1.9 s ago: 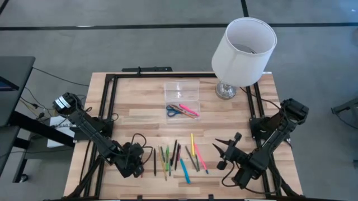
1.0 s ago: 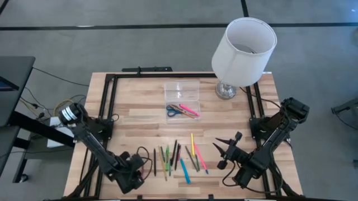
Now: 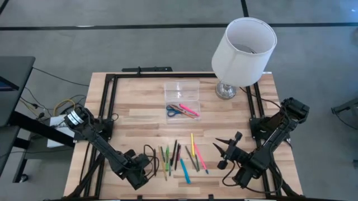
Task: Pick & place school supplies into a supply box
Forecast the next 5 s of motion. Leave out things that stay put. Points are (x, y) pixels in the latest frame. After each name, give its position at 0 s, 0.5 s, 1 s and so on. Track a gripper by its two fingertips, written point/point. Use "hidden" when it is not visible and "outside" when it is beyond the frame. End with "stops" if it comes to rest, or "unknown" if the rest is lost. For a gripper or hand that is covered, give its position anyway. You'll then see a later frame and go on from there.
robot's left gripper: (140, 166)/(143, 171) (137, 166)/(139, 171) (138, 166)/(139, 171) (139, 167)/(139, 169) (140, 166)/(141, 167) (142, 164)/(142, 165) (146, 163)/(146, 164) (156, 144)/(156, 145) (168, 121)/(168, 122) (179, 114)/(179, 114) (177, 110)/(178, 112)

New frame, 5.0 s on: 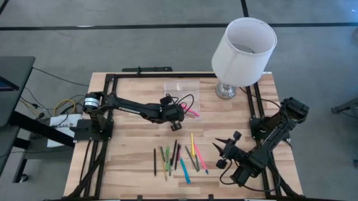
pink pen with blue tip: (201, 158) (201, 158) (201, 158) (201, 158) (201, 158) (201, 158) (201, 158) (201, 158) (201, 158) (205, 158) (209, 158)
robot's left gripper: (177, 110)/(178, 112) (174, 115)/(175, 119) (160, 139)/(161, 144) (148, 149)/(150, 153) stops
robot's right gripper: (213, 143)/(215, 139) (213, 144)/(215, 140) (209, 138)/(211, 134) (197, 136)/(199, 133) (192, 145)/(193, 141) (196, 145)/(198, 142) (198, 151)/(200, 148) (198, 154)/(200, 150) (200, 156)/(202, 152) (206, 154)/(207, 153) (209, 153)/(209, 153)

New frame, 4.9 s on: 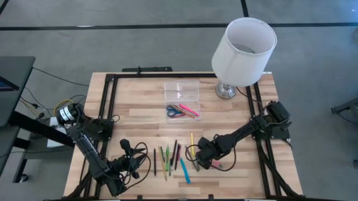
pink pen with blue tip: (208, 159) (211, 156) hidden hidden (186, 119) (185, 112) (183, 107) hidden hidden (185, 110) (185, 110)
robot's right gripper: (209, 154)/(209, 153) (209, 152)/(209, 152) (210, 148)/(210, 148) (204, 140)/(204, 140) (187, 121)/(187, 121) (181, 106)/(181, 106) (181, 106)/(181, 106) (182, 109)/(183, 107) (179, 109)/(181, 105) (178, 115)/(179, 110) (194, 132)/(195, 127)

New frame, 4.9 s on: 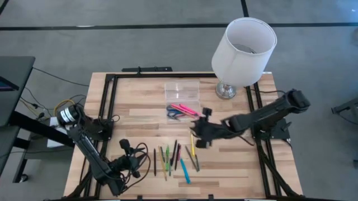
robot's left gripper: (145, 148)/(147, 152) (150, 141)/(152, 145) (152, 139)/(153, 143) (154, 154)/(155, 158) (152, 158)/(153, 163) (156, 158)/(157, 162) (157, 156)/(158, 161) (152, 154)/(154, 159) (149, 149)/(152, 154) (147, 148)/(152, 154) (152, 151)/(157, 157)
robot's right gripper: (190, 127)/(191, 123) (204, 146)/(205, 141) (204, 151)/(204, 146) (205, 153)/(205, 148) (205, 154)/(205, 148) (204, 152)/(205, 147) (203, 150)/(204, 145) stops

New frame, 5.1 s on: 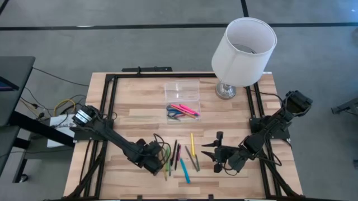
robot's left gripper: (152, 152)/(156, 158) (150, 156)/(154, 162) (147, 160)/(151, 167) (143, 161)/(144, 165) (144, 160)/(144, 162) (145, 159)/(146, 161) stops

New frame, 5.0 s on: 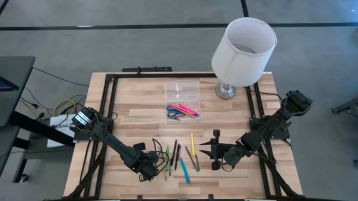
robot's left gripper: (147, 159)/(148, 161) (147, 159)/(148, 161) (147, 159)/(147, 159) (143, 145)/(143, 145) (161, 125)/(161, 126) (180, 110)/(181, 111) (181, 105)/(182, 106) (179, 108)/(180, 109) (178, 105)/(179, 109) (166, 121)/(166, 128) (147, 142)/(149, 148)

